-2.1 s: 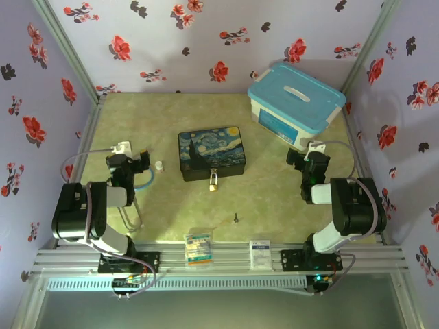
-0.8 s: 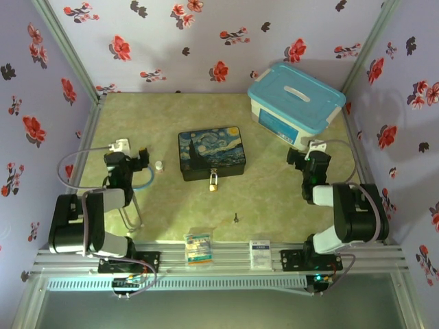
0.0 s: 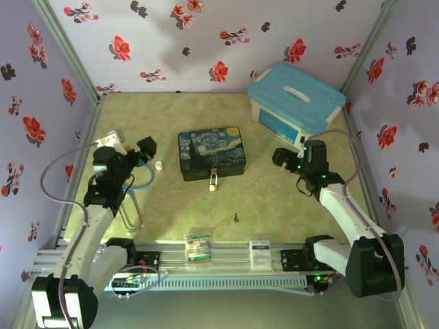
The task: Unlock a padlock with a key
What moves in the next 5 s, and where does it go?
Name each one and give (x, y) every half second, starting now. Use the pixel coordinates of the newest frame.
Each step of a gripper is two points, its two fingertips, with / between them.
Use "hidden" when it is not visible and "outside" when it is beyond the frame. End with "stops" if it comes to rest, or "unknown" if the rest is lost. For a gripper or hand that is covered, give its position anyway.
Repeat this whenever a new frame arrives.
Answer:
small key with black head: (236, 218) (236, 218) hidden hidden hidden hidden hidden hidden (246, 216) (244, 216) hidden
robot's left gripper: (128, 145)/(148, 136) (172, 167)/(188, 162) (185, 186)/(202, 183) (186, 189)/(204, 185) (188, 190)/(206, 186) (190, 189)/(208, 186) (190, 190)/(208, 187) (192, 191)/(211, 188) (204, 192)/(219, 186) (211, 193)/(221, 186) (211, 193)/(222, 185)
robot's right gripper: (278, 154)/(298, 161) (243, 192)/(258, 191) (232, 215)/(241, 213) (230, 222)/(237, 220) (236, 220)/(239, 219) (235, 218)/(247, 216) (234, 218)/(241, 217) (240, 218)/(240, 218) (252, 216)/(252, 216) (249, 212)/(257, 209) (246, 221)/(256, 217)

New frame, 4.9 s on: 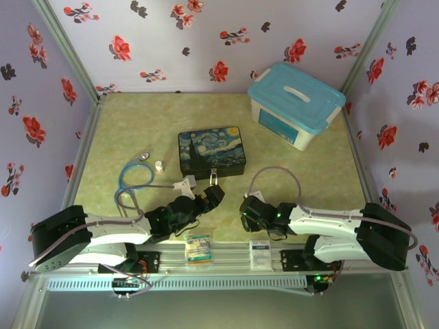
small key with black head: hidden hidden hidden hidden hidden (232, 204) (232, 199) (231, 194) (225, 185) (222, 175) (222, 175)
robot's left gripper: (211, 193)/(222, 185) (211, 193)/(222, 185) (210, 194)/(221, 186) (210, 194)/(222, 186) (207, 195)/(218, 188) (208, 185)/(217, 184) (221, 187)/(230, 187) (230, 185)/(230, 185) (217, 170)/(217, 170) (219, 167)/(219, 167) (220, 166)/(220, 166)
robot's right gripper: (246, 221)/(256, 217) (246, 220)/(255, 216) (244, 220)/(254, 216) (243, 219)/(249, 216) (236, 213)/(236, 213) (234, 202)/(234, 202) (233, 197)/(233, 197) (234, 197)/(234, 197) (226, 184)/(235, 183) (223, 176)/(225, 176) (223, 175)/(223, 175)

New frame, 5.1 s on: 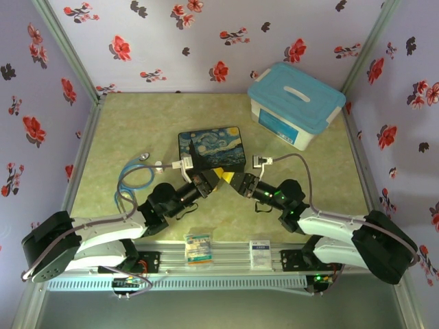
small key with black head: (222, 175) (222, 175) (222, 175) (222, 175) (242, 182) (247, 187) (248, 188) (248, 189) (247, 189) (246, 190) (240, 194)
robot's left gripper: (220, 167)/(220, 167) (219, 166)/(219, 166) (219, 167)/(219, 167) (210, 167)/(217, 164) (202, 173)/(221, 171) (202, 181)/(219, 182) (208, 183)/(220, 185) (210, 183)/(218, 183) (216, 182)/(218, 182) (217, 183)/(219, 182) (220, 182)/(221, 181)
robot's right gripper: (224, 175)/(224, 175) (225, 177)/(225, 177) (224, 177)/(224, 177) (225, 177)/(225, 177) (246, 183)/(246, 183) (251, 190)/(251, 190) (252, 192)/(252, 192) (251, 191)/(251, 191) (250, 191)/(250, 191) (248, 191)/(248, 191) (240, 196)/(240, 196)

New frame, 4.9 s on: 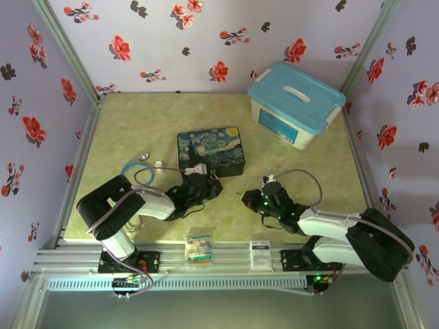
small key with black head: (241, 195) (236, 193) (228, 191) (226, 191) (228, 190) (227, 188) stops
robot's right gripper: (242, 197)/(242, 197) (237, 196)/(237, 196) (229, 195)/(229, 195) (229, 194)/(229, 194) (230, 193)/(230, 193) (228, 191)/(228, 191) (227, 191)/(227, 191) (227, 188)/(227, 188) (224, 187)/(224, 187) (224, 187)/(224, 187) (227, 189)/(229, 195)

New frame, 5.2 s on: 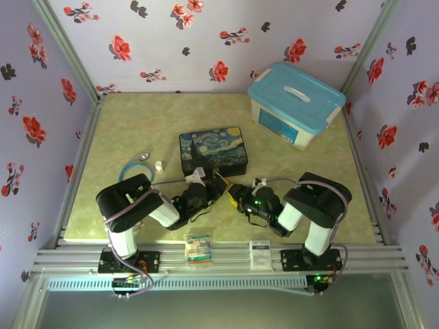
small key with black head: (228, 186) (229, 186) (229, 186) (230, 186) (230, 186) (232, 187) (233, 188) hidden hidden (233, 194) (228, 196)
brass padlock: (223, 180) (224, 181) (224, 181) (224, 181) (225, 181) (226, 181) (227, 182) (227, 183) (227, 185) (226, 187) (222, 188)
robot's left gripper: (225, 180)/(226, 179) (225, 182)/(226, 181) (225, 181)/(226, 180) (225, 181)/(226, 180) (227, 181)/(227, 180) (227, 180)/(228, 179) (228, 182)/(229, 181) (228, 183)/(229, 182) (228, 183)/(229, 182) (228, 188)/(229, 187) (224, 190)/(225, 189)
robot's right gripper: (227, 190)/(230, 196) (232, 188)/(240, 192) (235, 194)/(244, 189) (236, 196)/(238, 194) (231, 192)/(231, 192) (233, 192)/(235, 190) (235, 193)/(240, 189) (231, 195)/(236, 189) (231, 191)/(232, 190) (231, 199)/(232, 198) (231, 199)/(239, 195)

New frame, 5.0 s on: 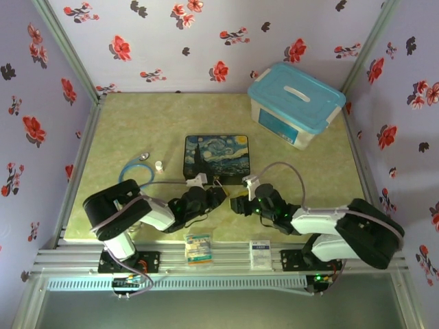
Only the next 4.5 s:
brass padlock: (222, 188) (216, 189) (207, 188) (204, 188) (201, 187) hidden hidden hidden hidden hidden
Starry Night tin box: (217, 160) (214, 160) (211, 157) (210, 157) (209, 158) (204, 161) (198, 164) (187, 164) (183, 163) (183, 162)
robot's left gripper: (224, 190)/(225, 189) (218, 191)/(220, 190) (209, 188)/(211, 188) (206, 187)/(208, 187) (203, 189)/(208, 187) (201, 191)/(203, 190) (186, 195)/(189, 194) (174, 196)/(177, 196) (171, 194)/(174, 194) (175, 194)/(185, 196)
robot's right gripper: (231, 199)/(239, 196) (237, 185)/(246, 183) (237, 181)/(246, 180) (237, 178)/(245, 176) (233, 175)/(242, 174) (234, 176)/(241, 175) (229, 174)/(238, 173) (215, 164)/(222, 165) stops

